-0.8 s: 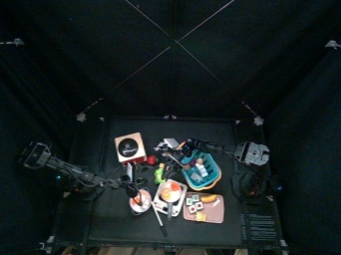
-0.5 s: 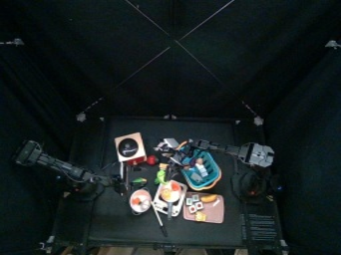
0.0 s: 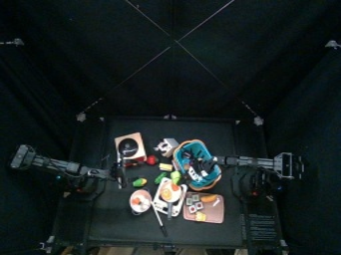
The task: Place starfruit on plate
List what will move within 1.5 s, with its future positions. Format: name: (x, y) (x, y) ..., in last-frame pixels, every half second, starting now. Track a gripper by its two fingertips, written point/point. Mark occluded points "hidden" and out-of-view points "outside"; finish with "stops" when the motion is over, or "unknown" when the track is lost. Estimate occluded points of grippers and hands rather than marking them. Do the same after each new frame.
green starfruit: (175, 176) (189, 178) (198, 193) (208, 207)
robot's right gripper: (181, 186)/(183, 183) (191, 188)/(193, 183) (207, 214)/(209, 212) (213, 216)/(215, 213)

